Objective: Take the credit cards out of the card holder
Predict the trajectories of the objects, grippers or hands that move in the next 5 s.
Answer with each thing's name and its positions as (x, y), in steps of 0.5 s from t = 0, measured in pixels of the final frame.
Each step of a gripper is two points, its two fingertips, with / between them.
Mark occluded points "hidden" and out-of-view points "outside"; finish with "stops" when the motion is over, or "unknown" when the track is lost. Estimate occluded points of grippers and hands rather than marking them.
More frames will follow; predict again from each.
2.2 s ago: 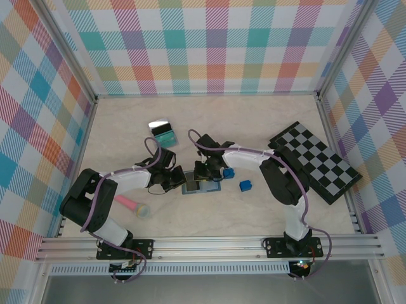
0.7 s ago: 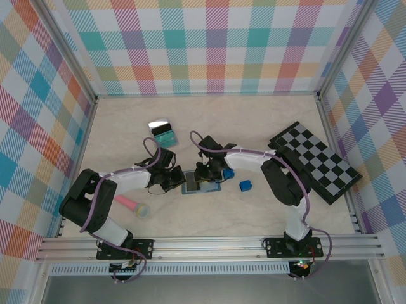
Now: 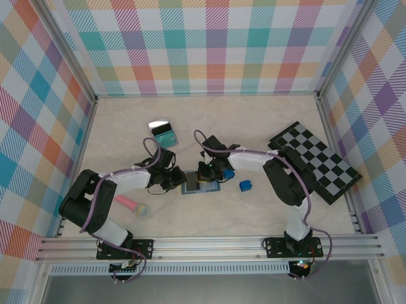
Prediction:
black credit card: (193, 181) (199, 179) (203, 177) (205, 175) (204, 173) (201, 168) (199, 164) (196, 159) (181, 146) (166, 133) (158, 126)
robot's left gripper: (183, 182)/(185, 181) (181, 182)/(184, 181) (184, 179)/(190, 175) (191, 175)/(197, 171) (191, 177)/(197, 170) (192, 172)/(198, 160) (197, 164)/(198, 158) (197, 161)/(197, 161) (187, 153)/(187, 153) (166, 124)/(166, 124) (161, 114)/(161, 114)
robot's right gripper: (199, 180)/(199, 180) (203, 179)/(204, 179) (208, 177)/(208, 177) (209, 174)/(209, 174) (209, 170)/(209, 170) (206, 167)/(206, 167) (206, 163)/(206, 163) (207, 163)/(209, 164) (214, 160)/(230, 167) (220, 156)/(237, 161) (220, 155)/(237, 161)

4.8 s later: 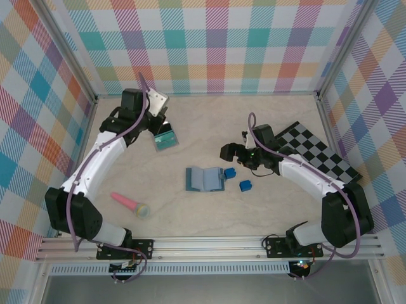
robot's left gripper: (160, 115)/(160, 115) (162, 118)/(162, 118) (163, 125)/(163, 125) (162, 129)/(162, 129) (160, 125)/(162, 128) (160, 109)/(164, 113) (153, 126)/(166, 125) (157, 160)/(168, 155) (158, 163)/(168, 157) (158, 163)/(168, 158) (136, 156)/(154, 148)
robot's right gripper: (221, 155)/(238, 161) (221, 156)/(237, 162) (221, 157)/(238, 163) (221, 157)/(238, 164) (222, 157)/(238, 164) (220, 161)/(237, 166) (198, 171)/(217, 170) (193, 176)/(208, 176) (197, 177)/(203, 177) (199, 178)/(200, 178) (200, 153)/(217, 154)

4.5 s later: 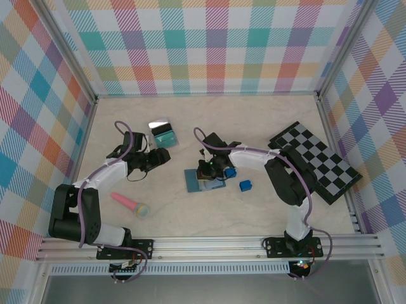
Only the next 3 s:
robot's left gripper: (158, 163)/(168, 158) (135, 156)/(153, 147) (114, 161)/(135, 150) (117, 162)/(139, 156) (129, 154)/(151, 153) (131, 151)/(152, 150) (129, 150)/(151, 149)
robot's right gripper: (199, 178)/(200, 178) (200, 152)/(218, 153) (258, 144)/(282, 148) (272, 156)/(296, 157) (268, 152)/(291, 151) (265, 151)/(286, 150) (267, 146)/(287, 145)

